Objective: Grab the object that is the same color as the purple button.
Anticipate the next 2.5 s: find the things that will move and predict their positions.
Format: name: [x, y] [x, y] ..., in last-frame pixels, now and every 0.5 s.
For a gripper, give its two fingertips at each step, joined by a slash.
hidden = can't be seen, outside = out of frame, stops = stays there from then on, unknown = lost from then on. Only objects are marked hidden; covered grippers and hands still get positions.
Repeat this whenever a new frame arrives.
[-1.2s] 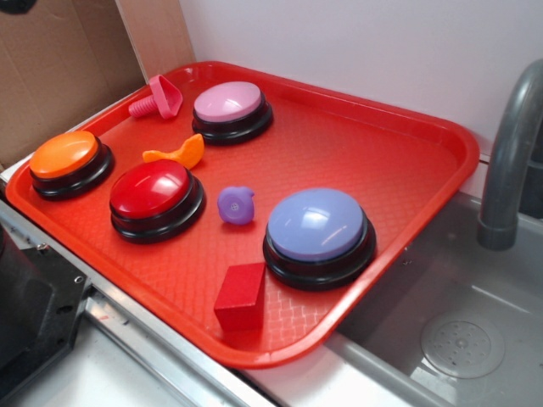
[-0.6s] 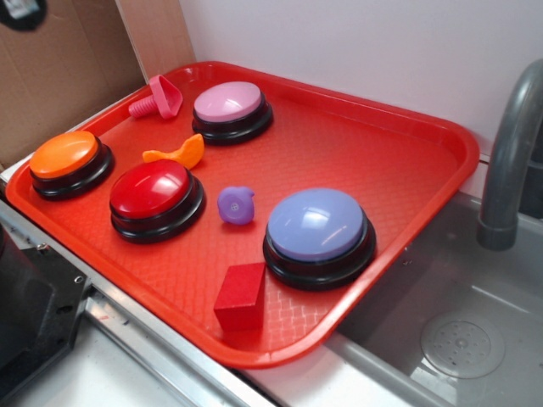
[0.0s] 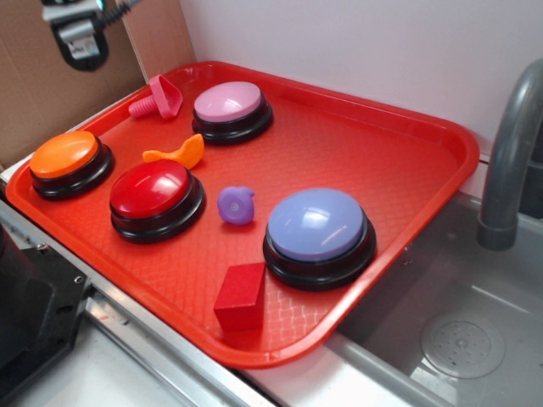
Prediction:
robot's right gripper: [104, 24]/[107, 57] [182, 75]/[163, 110] [235, 125]/[198, 164] [256, 173]/[218, 213] [262, 200]/[236, 229] [261, 203]/[241, 226]

